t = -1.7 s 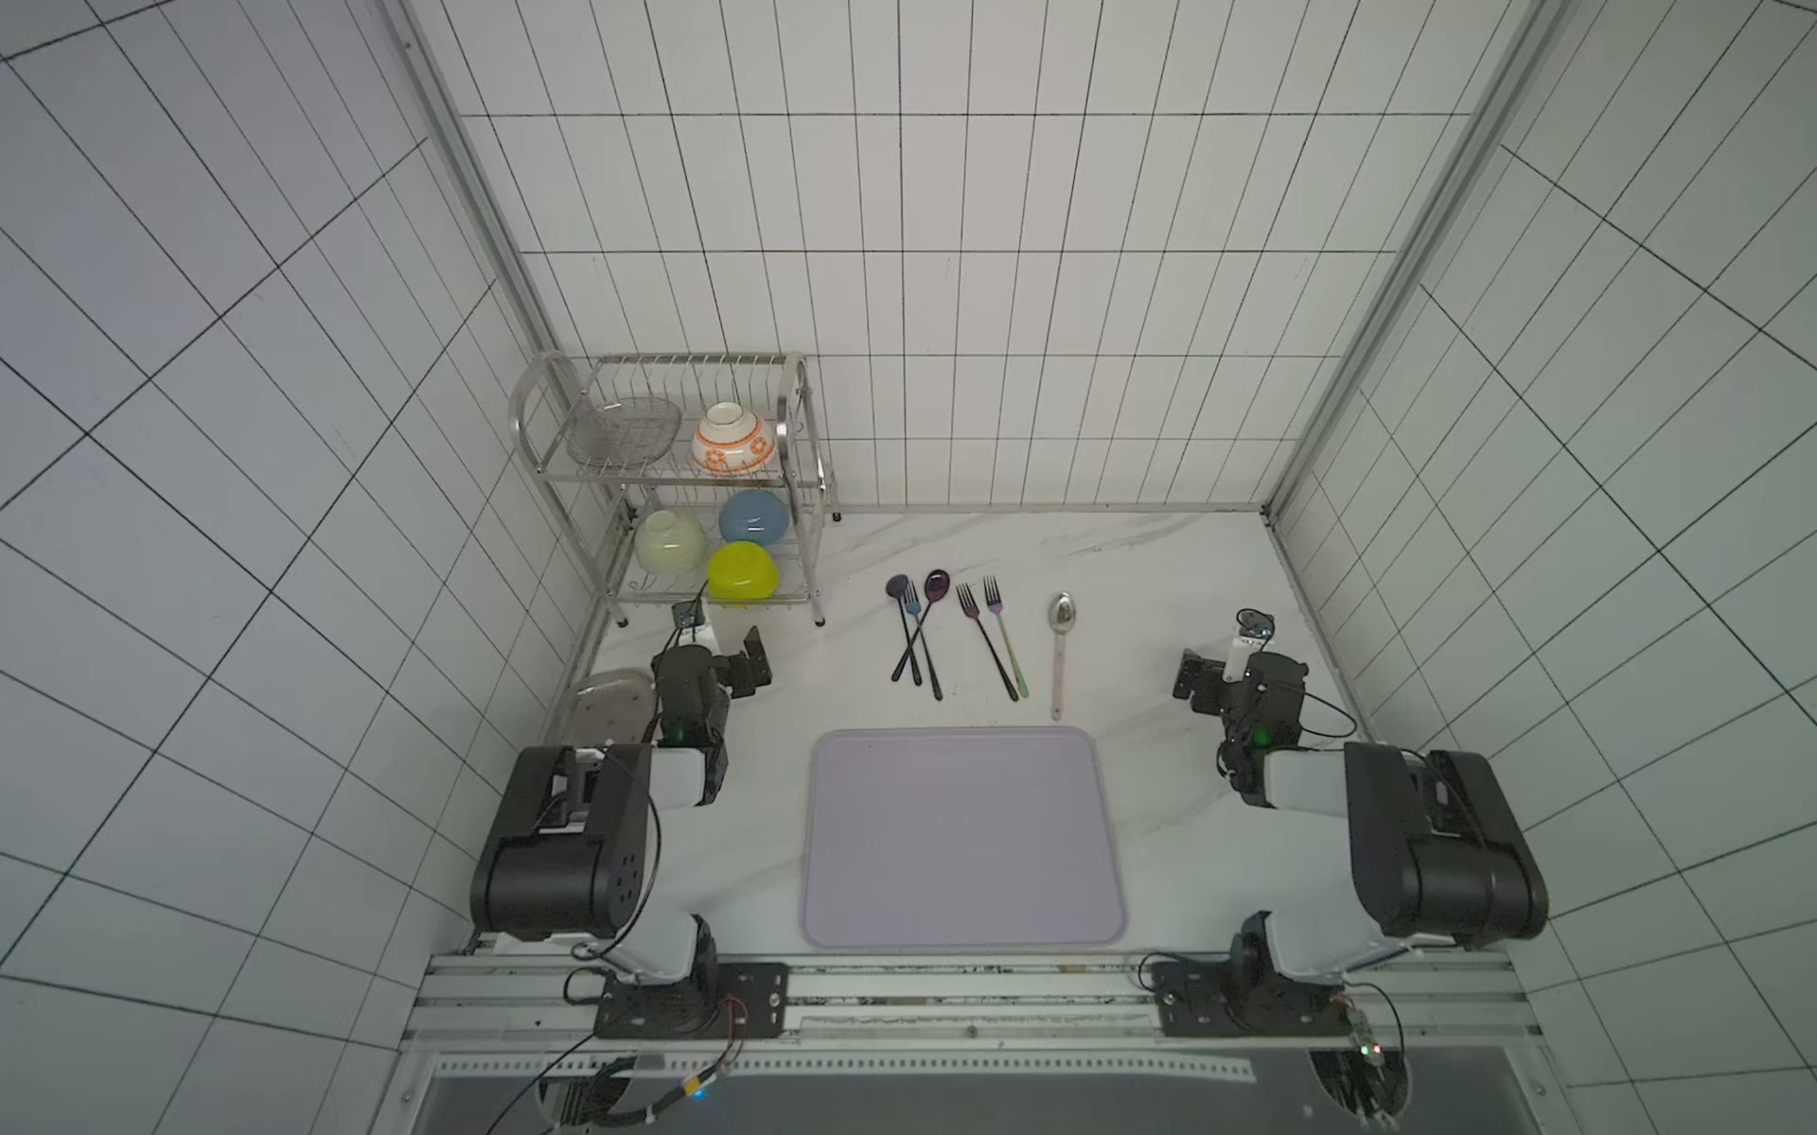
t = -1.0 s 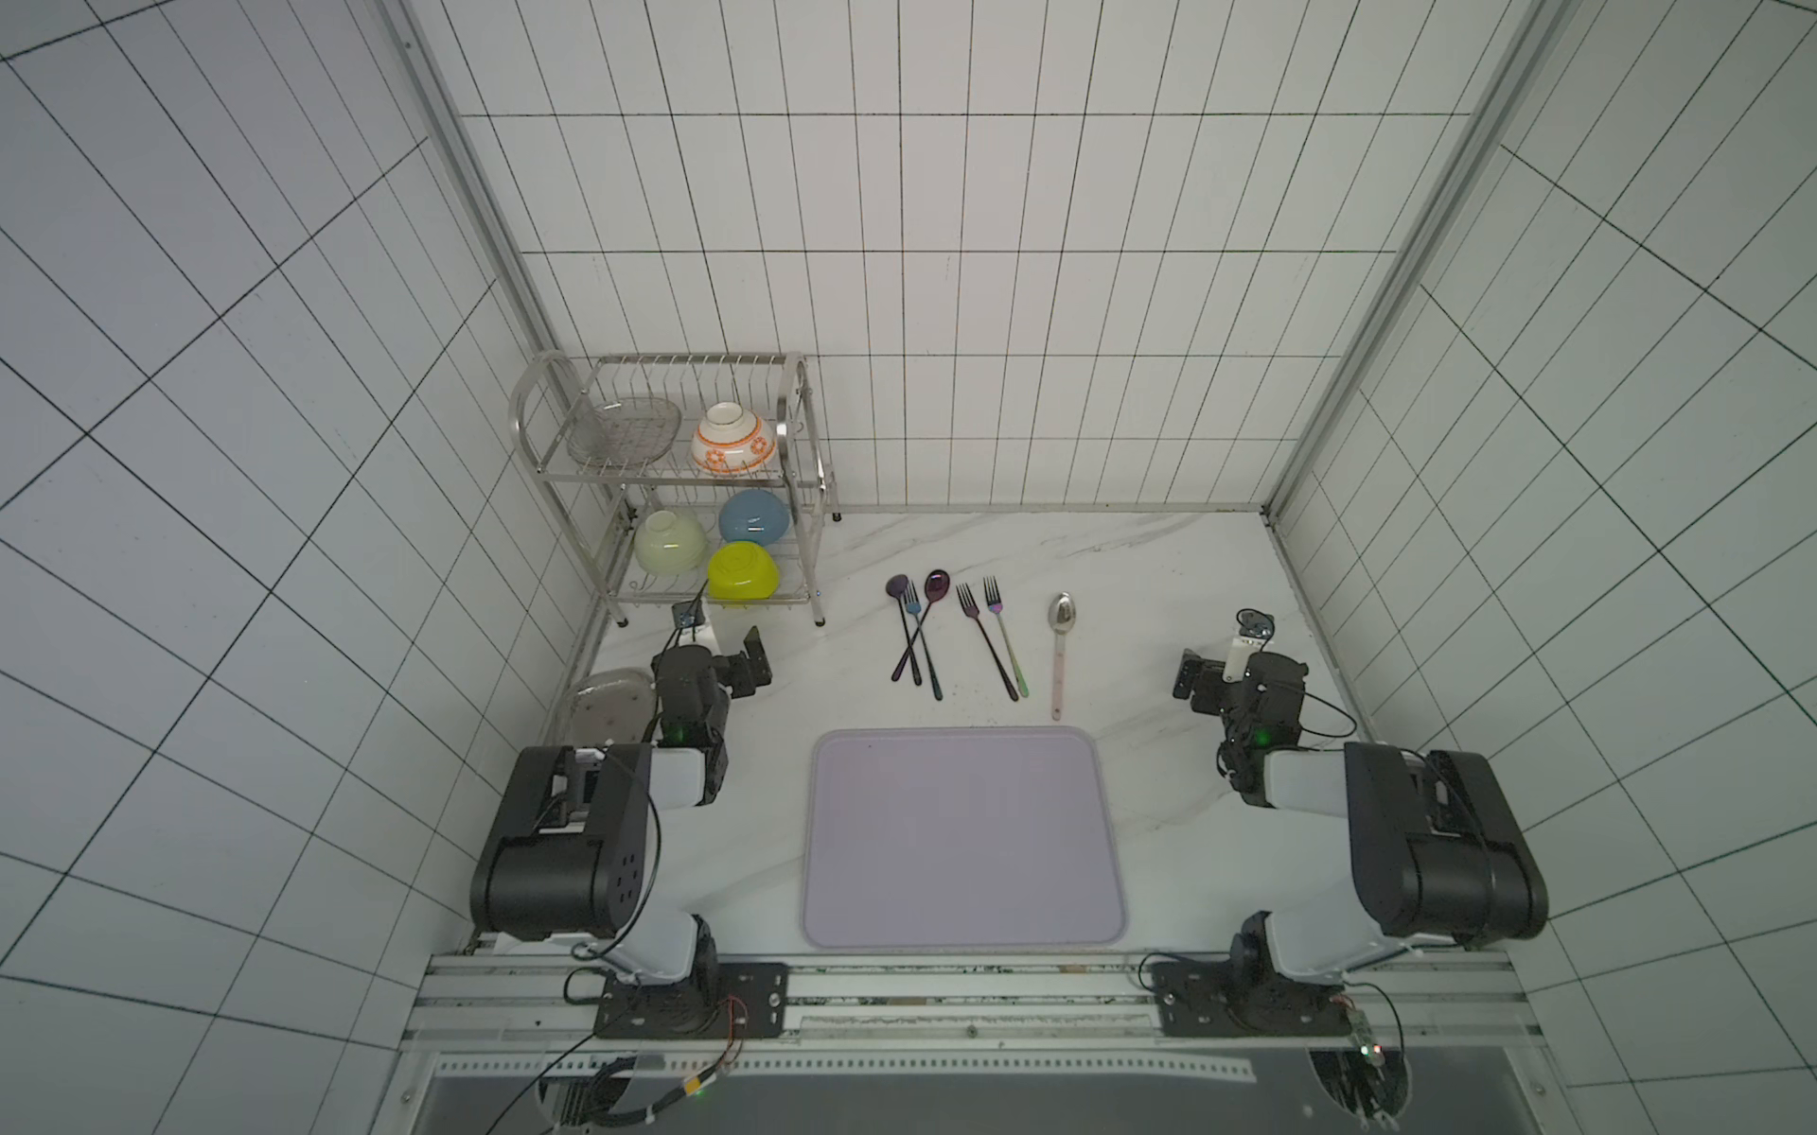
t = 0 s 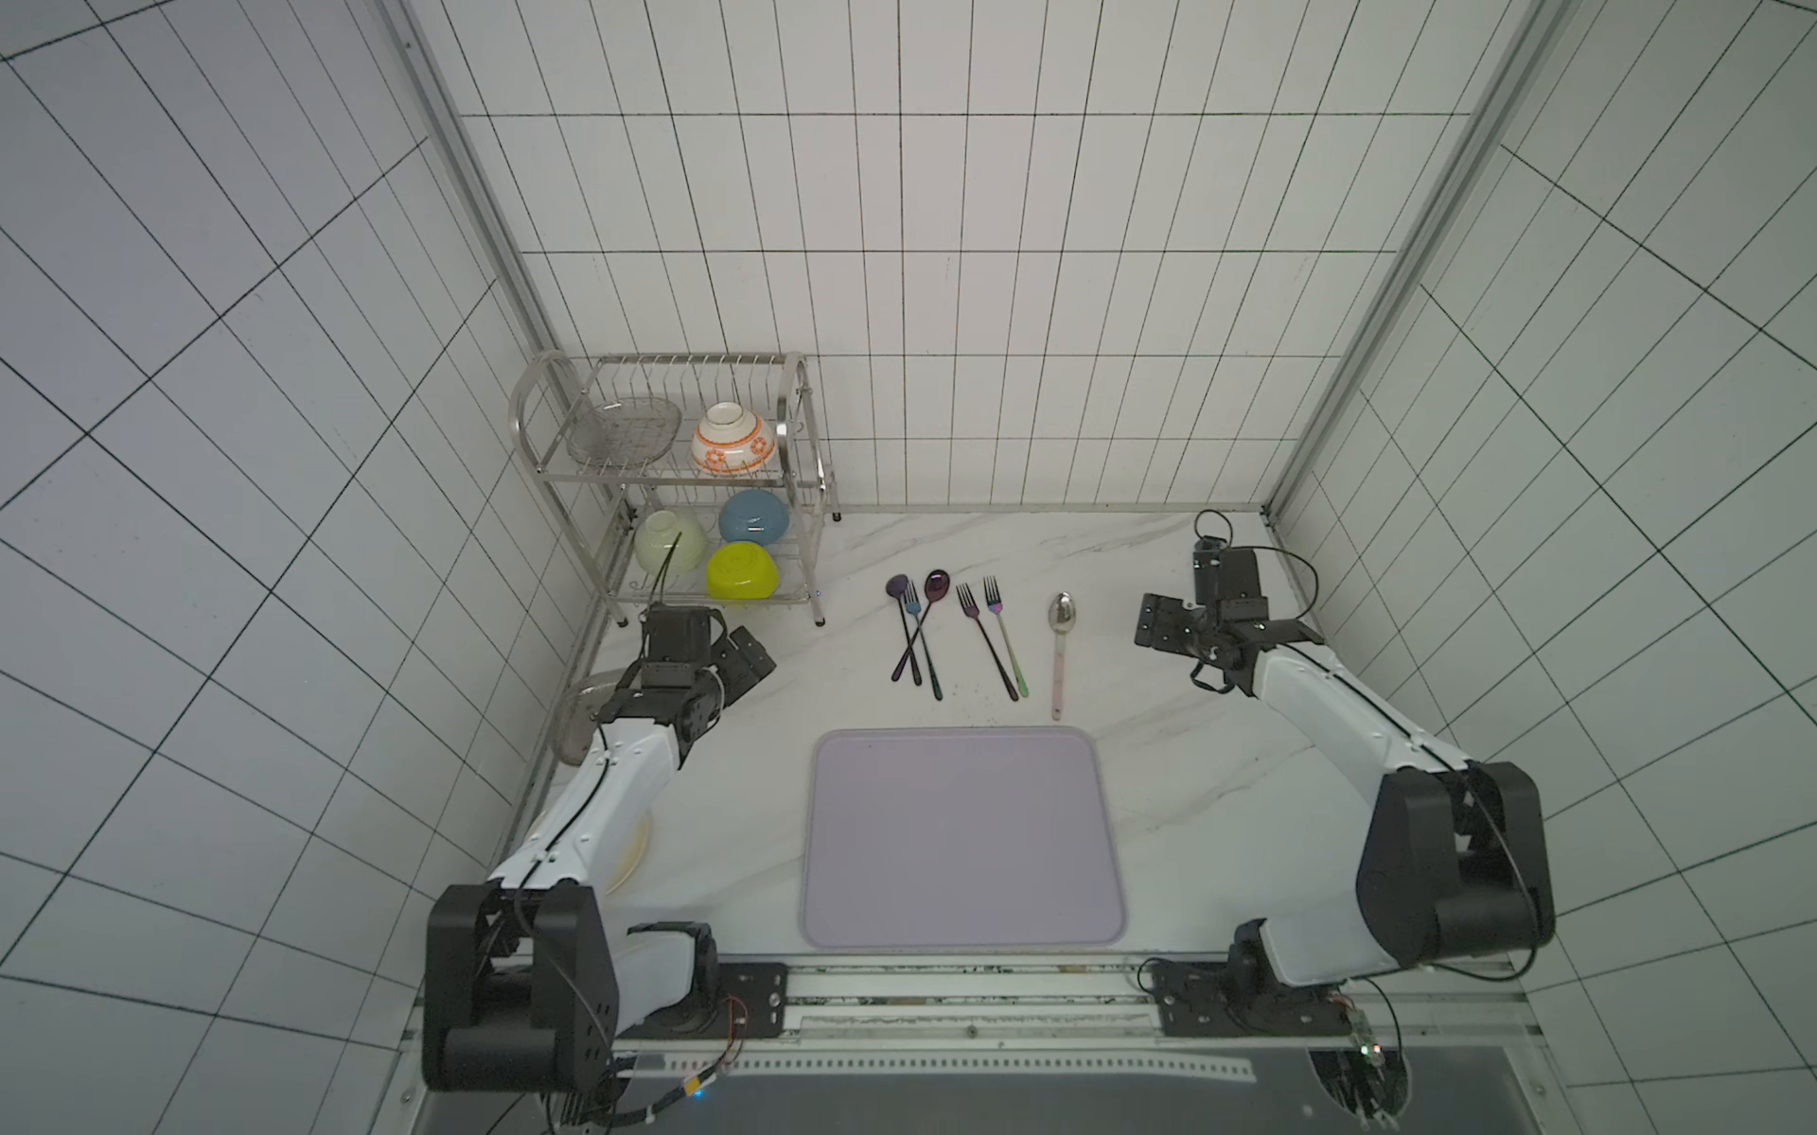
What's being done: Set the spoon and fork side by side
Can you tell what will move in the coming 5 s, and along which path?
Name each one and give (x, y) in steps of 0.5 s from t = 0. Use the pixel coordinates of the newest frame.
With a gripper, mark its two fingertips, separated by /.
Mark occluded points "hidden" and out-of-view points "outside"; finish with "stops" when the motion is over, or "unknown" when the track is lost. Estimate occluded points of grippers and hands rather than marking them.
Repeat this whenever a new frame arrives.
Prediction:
purple fork: (985, 638) (985, 638) (985, 638) (985, 638) (988, 638) (992, 638) (973, 665) (922, 731) (871, 797) (840, 837) (837, 837)
robot's left gripper: (706, 693)/(759, 650) (800, 762)/(865, 738) (769, 765)/(838, 742) (759, 763)/(827, 739) (750, 759)/(818, 732) (746, 756)/(814, 729) (719, 749)/(788, 718) (652, 786)/(724, 741) (646, 825)/(718, 780) stops
robot's right gripper: (1141, 617)/(1199, 628) (1016, 635)/(1053, 630) (962, 622)/(988, 616) (966, 631)/(987, 626) (976, 633)/(987, 631) (981, 624)/(982, 624) (956, 665)/(958, 665) (873, 788)/(874, 789) (838, 804)/(839, 804) (842, 818)/(843, 818) (836, 820)/(840, 820)

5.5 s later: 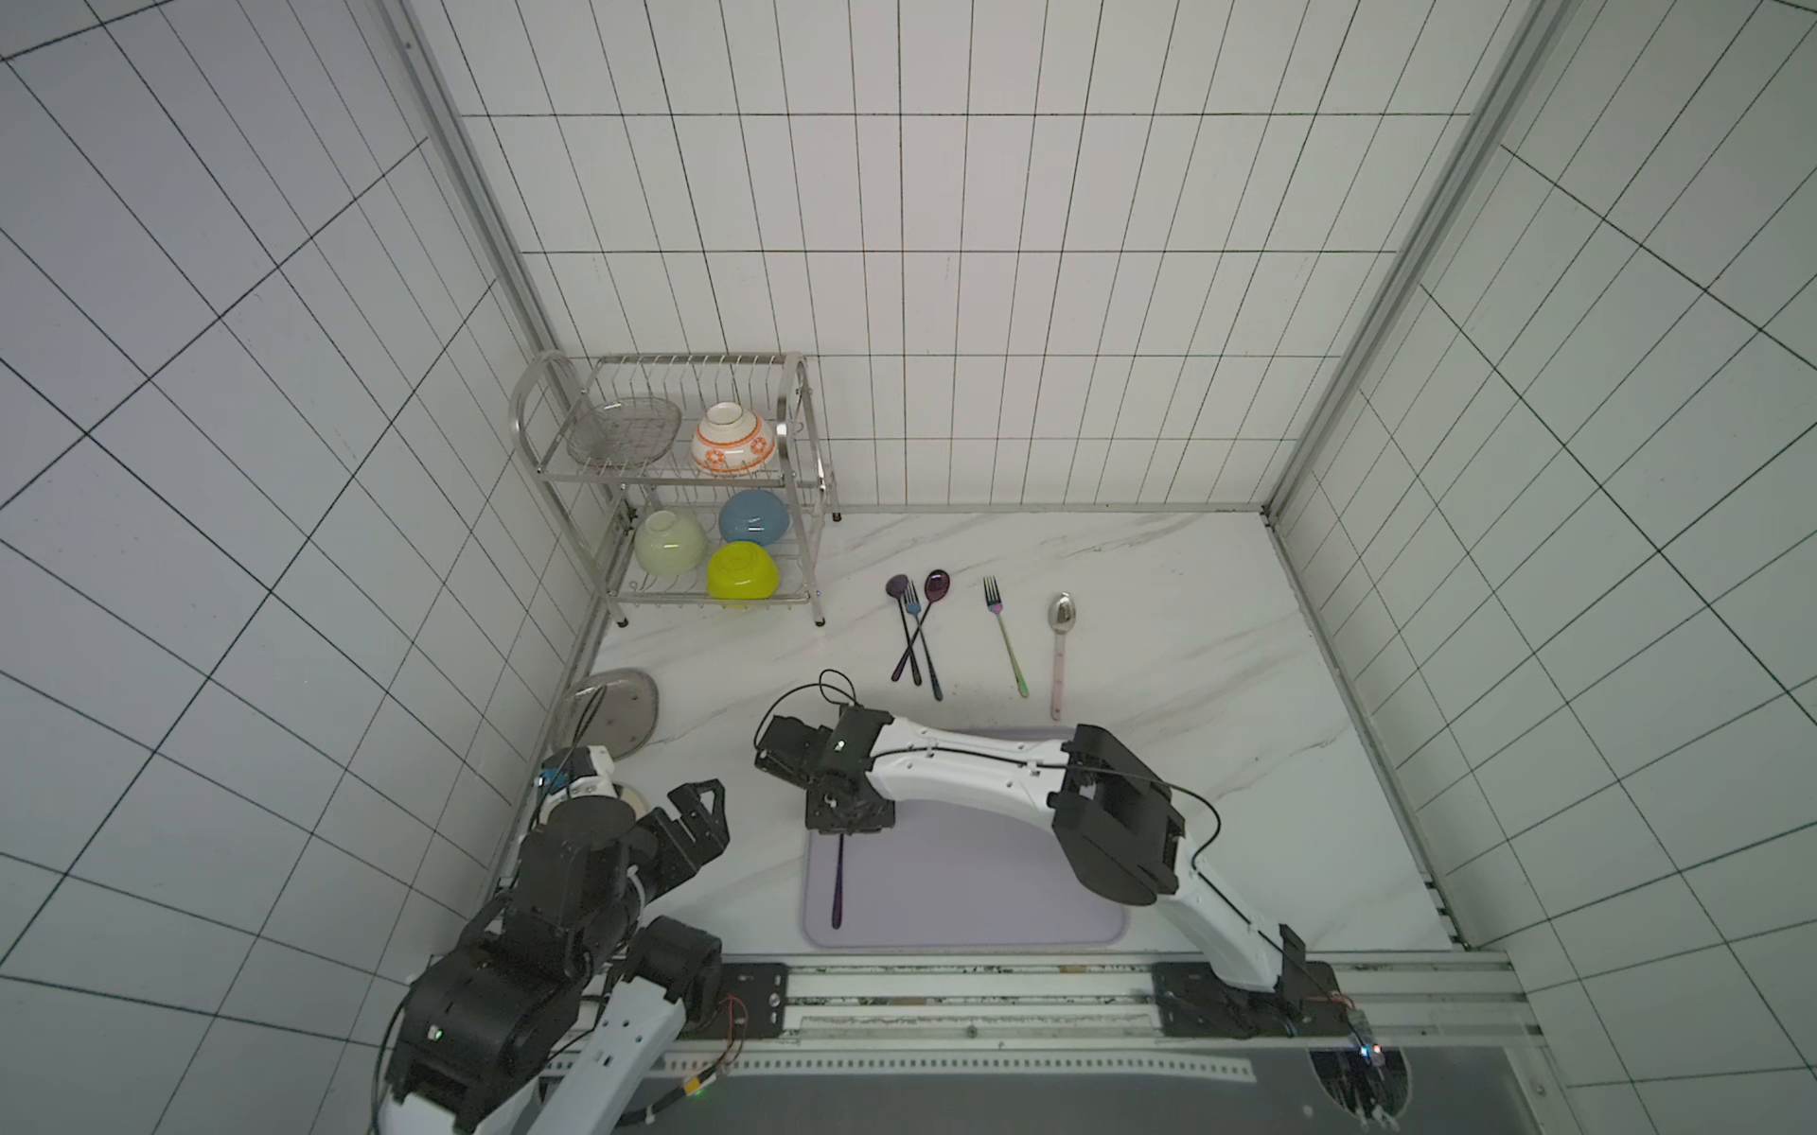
robot's left gripper: (649, 834)/(720, 790) (664, 830)/(737, 789) (731, 847)/(804, 816) (785, 837)/(860, 822) (800, 826)/(872, 821) (795, 821)/(852, 815) (804, 822)/(854, 817) (793, 811)/(865, 802) (743, 774)/(820, 754) (708, 783)/(786, 758) (704, 785)/(782, 760)
robot's right gripper: (839, 813)/(860, 813) (931, 678)/(954, 683) (973, 672)/(1012, 677) (1038, 664)/(1081, 674) (1035, 659)/(1076, 669) (1036, 667)/(1075, 676) (1035, 670)/(1073, 679) (1024, 666)/(1059, 674) (934, 632)/(956, 633) (909, 622)/(921, 622) (906, 640)/(920, 640)

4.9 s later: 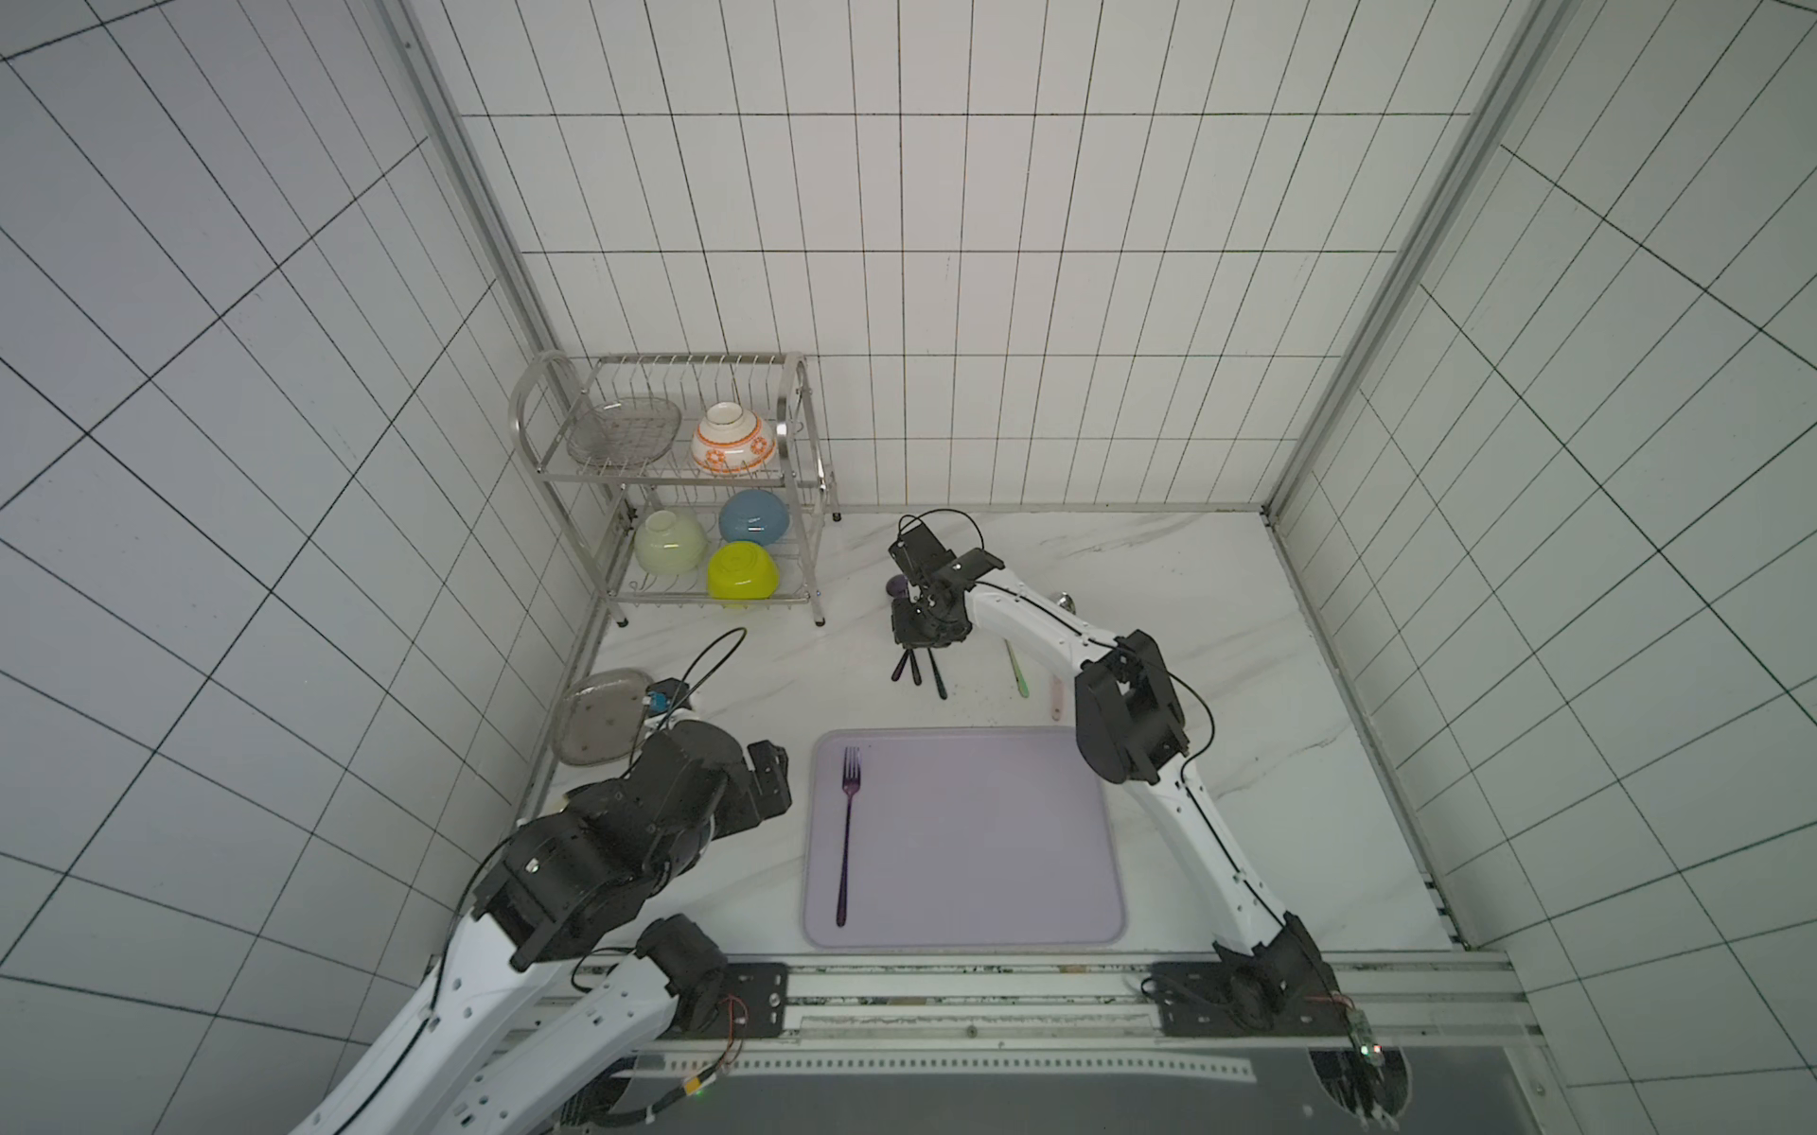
dark purple spoon: (906, 624) (939, 634) (972, 643) (1005, 653) (1053, 681) (1048, 678) (1048, 678) (1048, 678) (1043, 683) (976, 759) (886, 829)
robot's left gripper: (704, 785)/(782, 760) (702, 785)/(780, 760) (700, 785)/(778, 759) (698, 785)/(776, 759) (699, 786)/(776, 760) (699, 786)/(777, 760) (708, 780)/(786, 755) (712, 777)/(789, 752) (711, 777)/(788, 751) (681, 776)/(760, 748) (665, 793)/(741, 764)
robot's right gripper: (903, 638)/(917, 637) (919, 642)/(919, 642) (934, 648)/(934, 648) (1013, 664)/(1013, 664) (1063, 694)/(1067, 692) (1043, 681)/(1064, 674) (1033, 657)/(1051, 653) (1031, 671)/(1042, 669) (1037, 666)/(1039, 666) (982, 709)/(983, 709) (887, 803)/(889, 803)

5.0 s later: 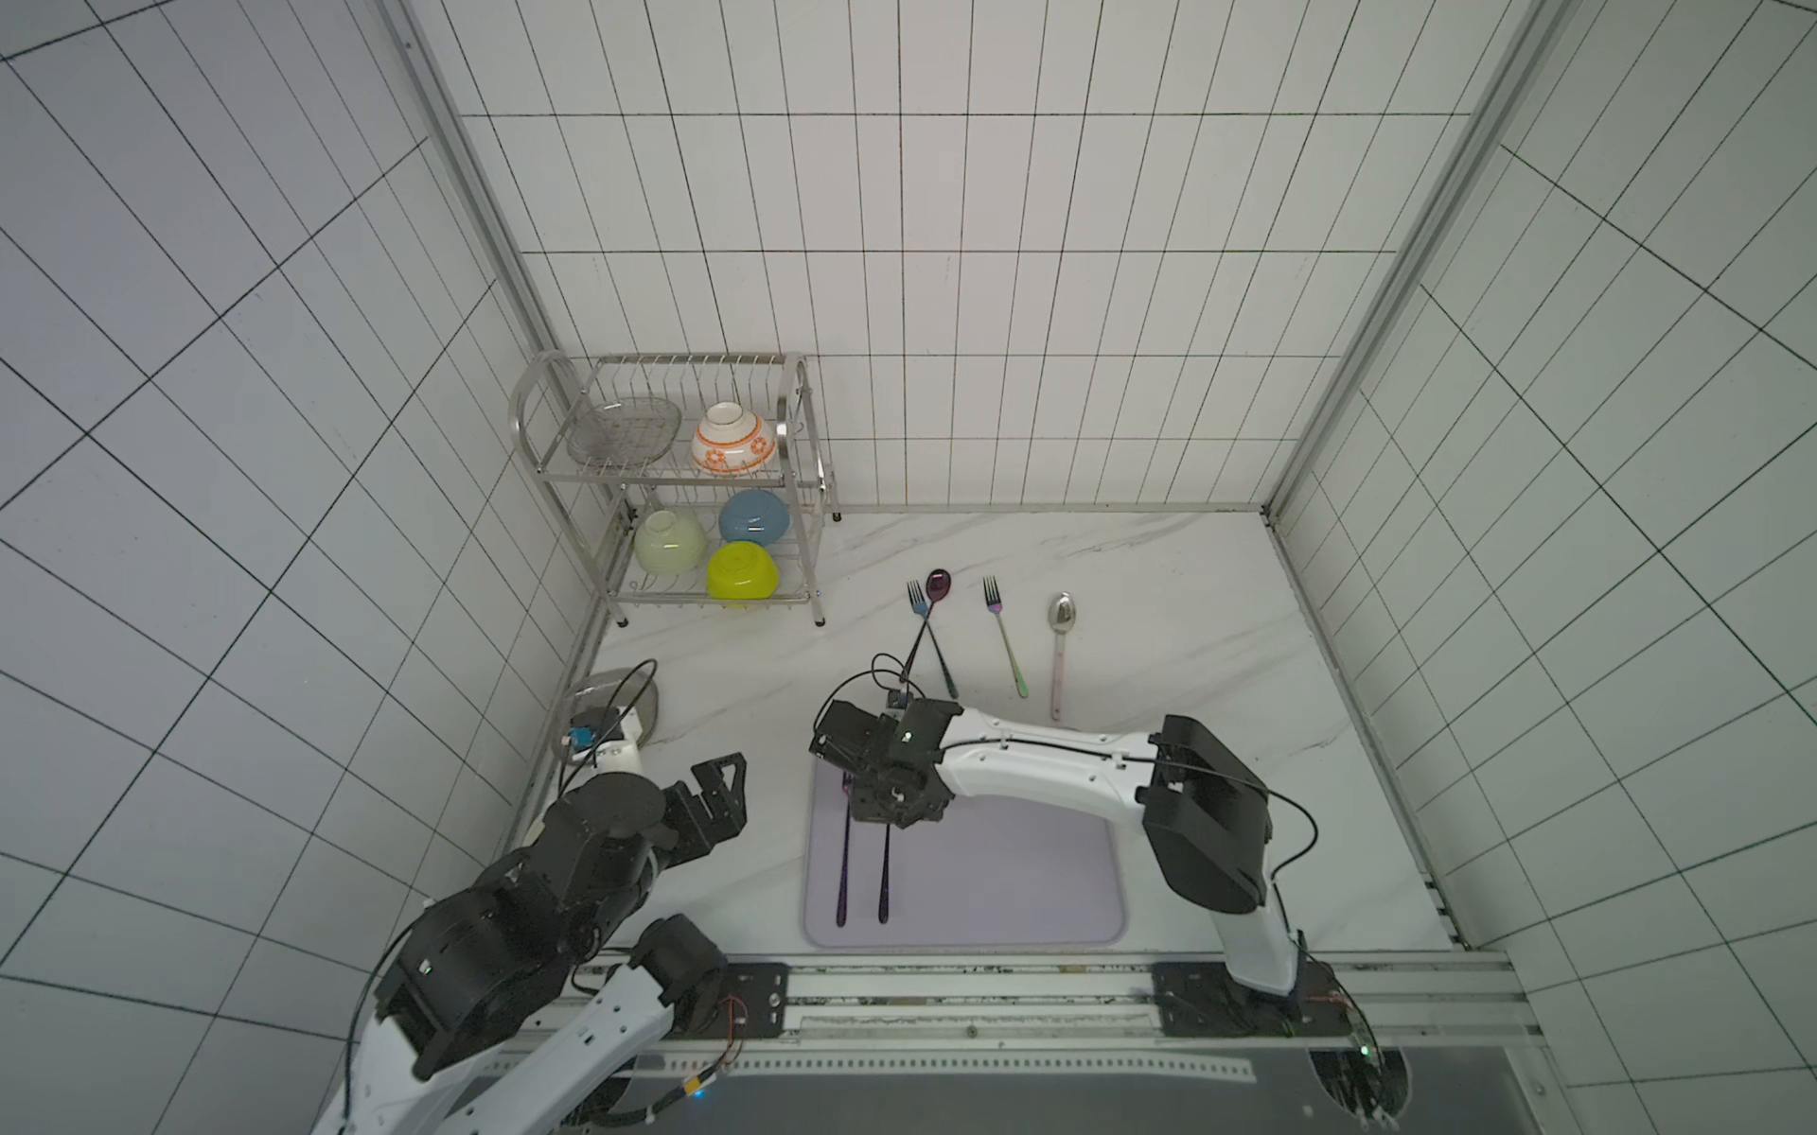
robot's left gripper: (665, 793)/(741, 764) (667, 800)/(742, 772) (668, 800)/(743, 773) (668, 800)/(743, 773) (668, 800)/(743, 773) (669, 800)/(745, 773) (701, 796)/(779, 773) (748, 787)/(823, 765) (744, 782)/(819, 758) stops
robot's right gripper: (887, 803)/(889, 803) (873, 811)/(874, 811) (874, 814)/(876, 814) (875, 816)/(877, 816) (871, 816)/(879, 816) (867, 798)/(891, 797) (968, 667)/(999, 667) (944, 620)/(969, 615) (933, 631)/(948, 628) stops

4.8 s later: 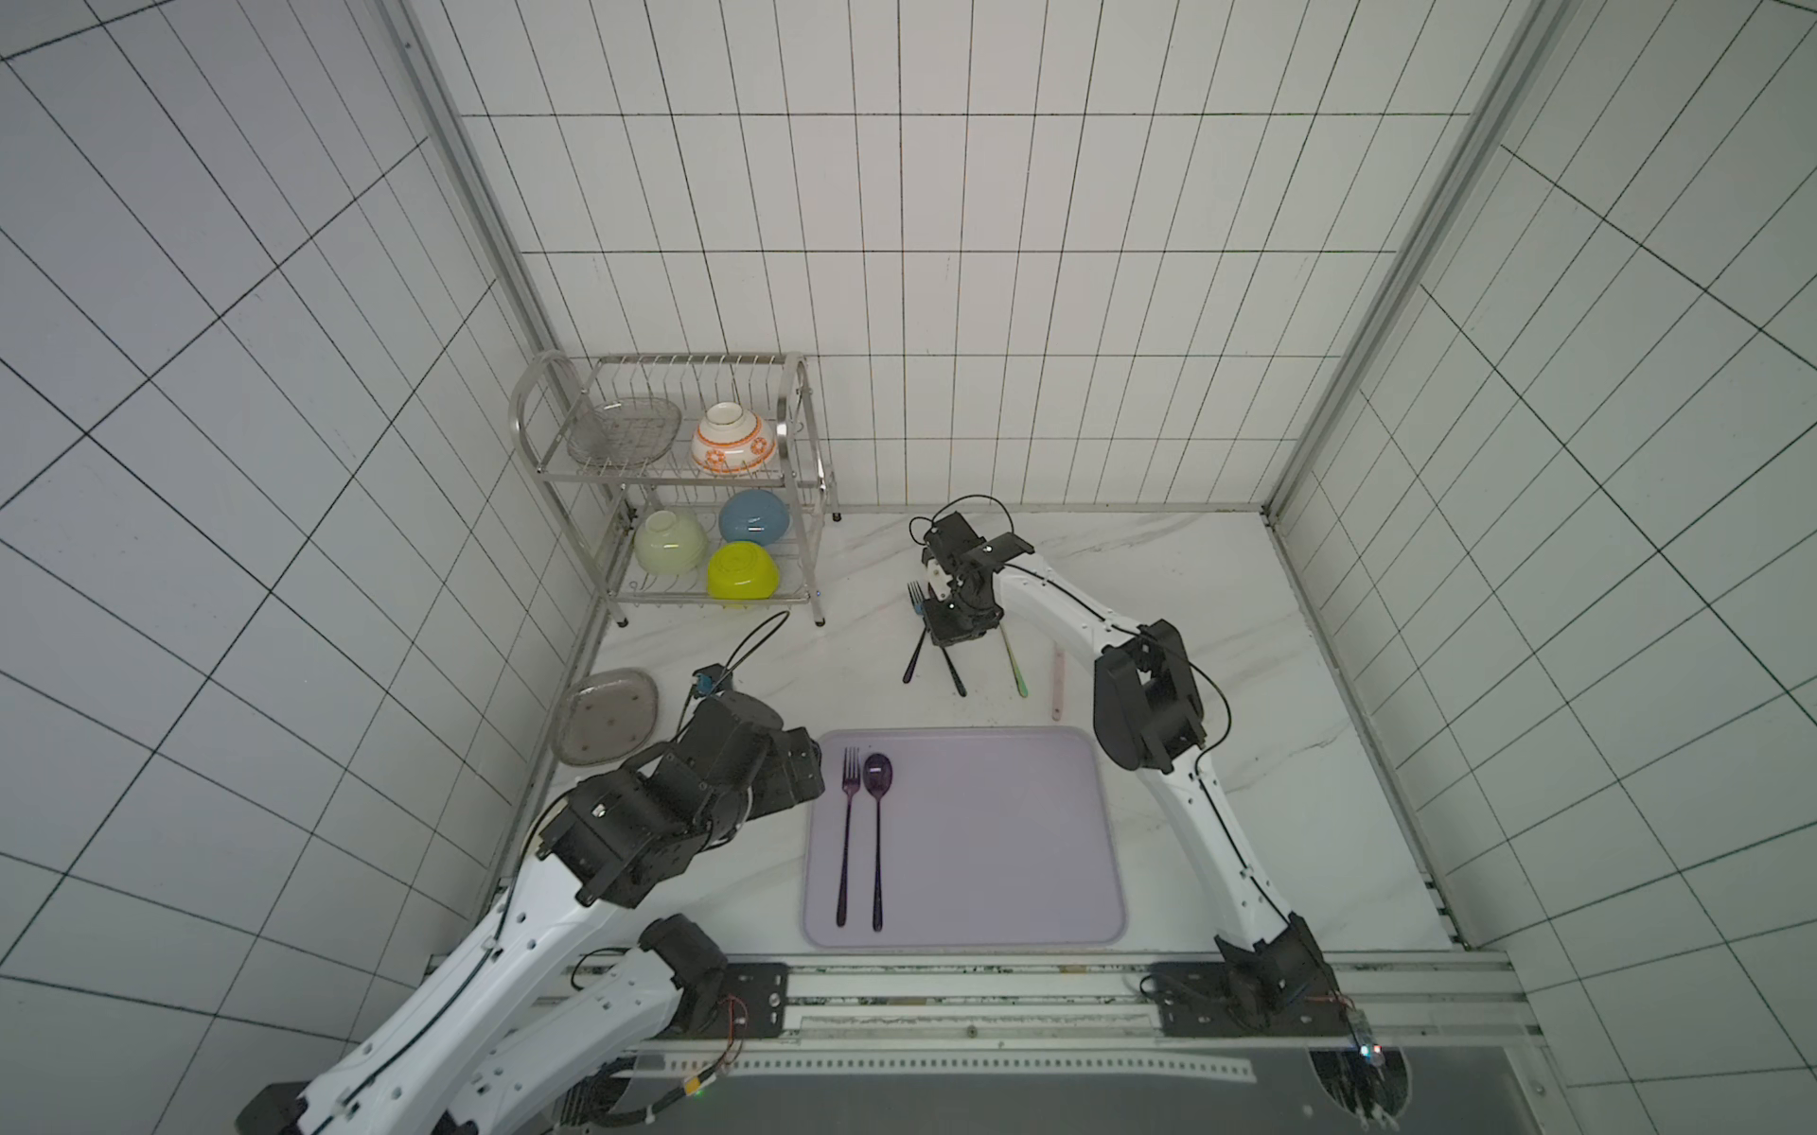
blue fork: (937, 638) (951, 638) (999, 641) (991, 741) (950, 797) (934, 825) stops
robot's right gripper: (932, 641)/(946, 638) (951, 641)/(952, 641) (995, 645)/(996, 644) (980, 761)/(981, 761) (940, 823)/(942, 823) (922, 829)/(923, 829) (925, 838)/(925, 838) (925, 840)/(928, 841) (935, 844)/(946, 846) (908, 824)/(930, 822) (924, 820)/(946, 818)

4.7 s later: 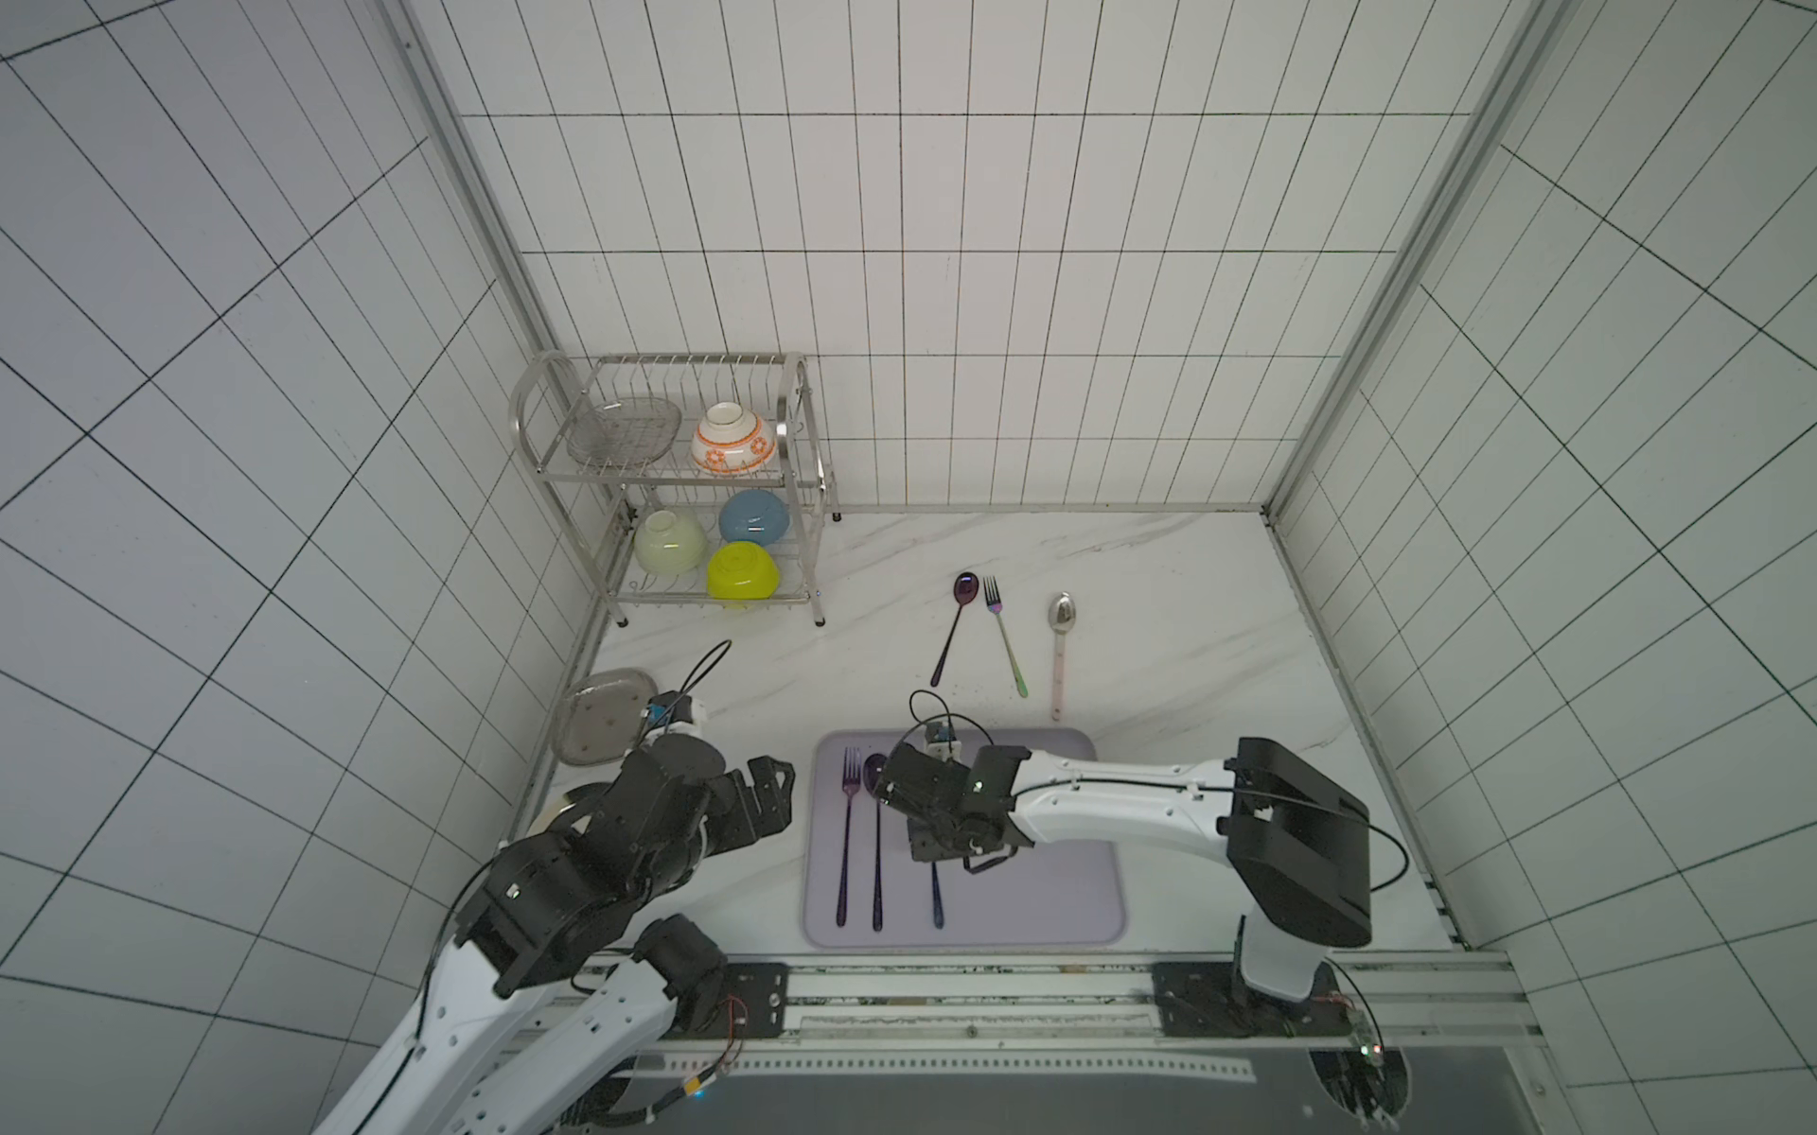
blue fork: (931, 837) (931, 837) (931, 837) (944, 834) (961, 806) (967, 777) (968, 775) (966, 778) (960, 804) (962, 817) (945, 825)
robot's left gripper: (715, 798)/(790, 775) (714, 799)/(789, 775) (714, 800)/(789, 775) (719, 802)/(793, 778) (809, 816)/(867, 801) (927, 800)/(953, 794) (962, 772)/(976, 767) (972, 760)/(973, 759) (952, 770)/(953, 770) (945, 822)/(947, 822) (942, 812)/(943, 812)
robot's right gripper: (927, 835)/(949, 832) (921, 816)/(941, 814) (915, 807)/(931, 806) (925, 801)/(926, 801) (953, 773)/(954, 773) (956, 724)/(957, 724) (953, 724)/(953, 724) (952, 723)/(953, 723) (1027, 709)/(1040, 715) (1186, 786)/(1208, 790) (1223, 827)/(1244, 829)

